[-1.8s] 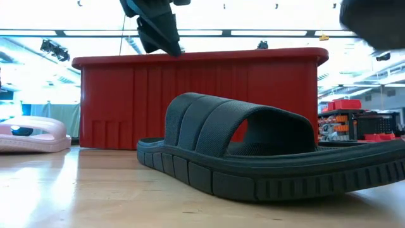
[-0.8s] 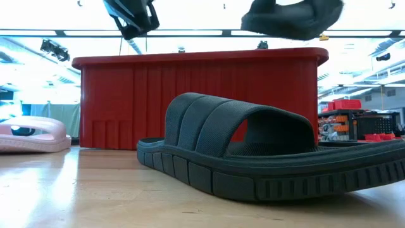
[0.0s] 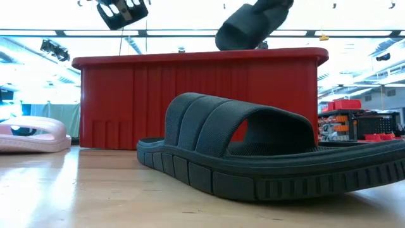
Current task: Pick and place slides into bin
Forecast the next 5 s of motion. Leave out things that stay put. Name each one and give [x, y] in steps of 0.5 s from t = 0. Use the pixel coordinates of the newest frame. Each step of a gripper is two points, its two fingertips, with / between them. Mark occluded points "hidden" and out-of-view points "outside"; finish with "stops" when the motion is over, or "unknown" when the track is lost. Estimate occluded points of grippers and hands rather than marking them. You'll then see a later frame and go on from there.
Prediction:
dark gray slide sandal: [252, 27] [249, 68] hidden hidden hidden hidden hidden hidden hidden hidden hidden
robot's left gripper: [111, 2]/outside [147, 42]/[147, 41] [147, 69]/[147, 68] [141, 75]/[141, 74] [141, 75]/[140, 74] [141, 75]/[140, 74] [134, 67]/[132, 64] [176, 38]/[166, 7] [183, 107]/[182, 74] [189, 112]/[185, 79] [205, 121]/[202, 97]
robot's right gripper: [253, 11]/[253, 11] [239, 55]/[239, 55] [224, 90]/[224, 90] [230, 108]/[230, 108] [232, 109]/[234, 111] [233, 88]/[236, 90] [240, 10]/[242, 17] outside outside outside outside

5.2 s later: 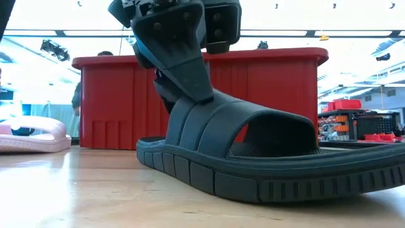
black ribbed slide sandal: [265, 154] hidden hidden hidden hidden [173, 21] [171, 59] [171, 72] hidden hidden hidden
robot's left gripper: [206, 116]/[203, 100] [160, 66]/[159, 63] outside outside outside [178, 18]/[178, 17] [168, 47]/[168, 47] [164, 62]/[164, 62] [161, 100]/[161, 100] [161, 117]/[160, 117] [163, 121]/[163, 120]

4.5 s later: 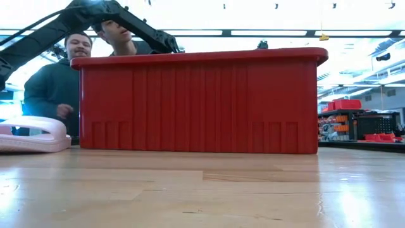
robot's left gripper: [161, 117]/[160, 117] [163, 121]/[163, 120] [165, 122]/[163, 121] [162, 119]/[160, 121] [162, 118]/[161, 121] [163, 95]/[163, 97] [174, 93]/[175, 93] [174, 59]/[177, 56] [143, 7]/outside [61, 29]/[53, 17] outside

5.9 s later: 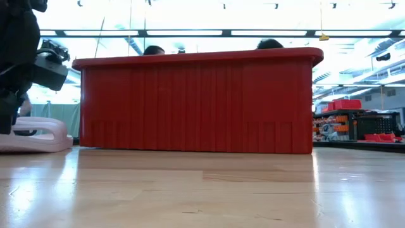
pink slide sandal: [31, 136] [34, 136] [37, 135] [39, 133] [45, 130] [54, 136] stops
robot's left gripper: [10, 123]/[5, 132] [26, 119]/[23, 127] [32, 117]/[32, 120] [29, 118]/[29, 118] [38, 95]/[38, 95] [64, 51]/[64, 51] [50, 67]/[44, 67] [55, 104]/[44, 107] [59, 94]/[51, 101] [62, 87]/[55, 91] [63, 74]/[58, 62]

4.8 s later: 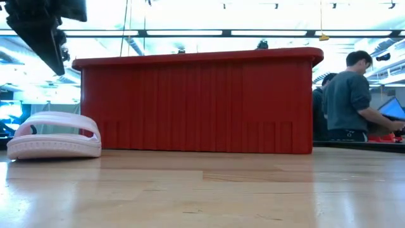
pink slide sandal: [54, 137] [54, 137] [54, 137] [54, 137] [57, 138] [71, 138] [87, 133] [109, 110] [130, 86] hidden hidden
robot's left gripper: [61, 74]/[57, 70] [51, 91]/[47, 79] [48, 115]/[47, 103] [49, 113]/[50, 101] [55, 125]/[56, 114] [66, 113]/[66, 112] [75, 116]/[76, 102] [85, 123]/[86, 110] [101, 94]/[101, 93] outside outside

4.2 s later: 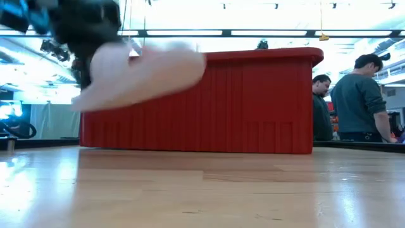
robot's left gripper: [124, 49]/[124, 47] outside [188, 29]/[188, 28] [199, 96]/[199, 96] [200, 106]/[203, 103] [203, 99]/[211, 89] [180, 89]/[188, 84] [186, 83]/[193, 78] [209, 17]/[214, 10] [217, 1]/outside [217, 2]/outside

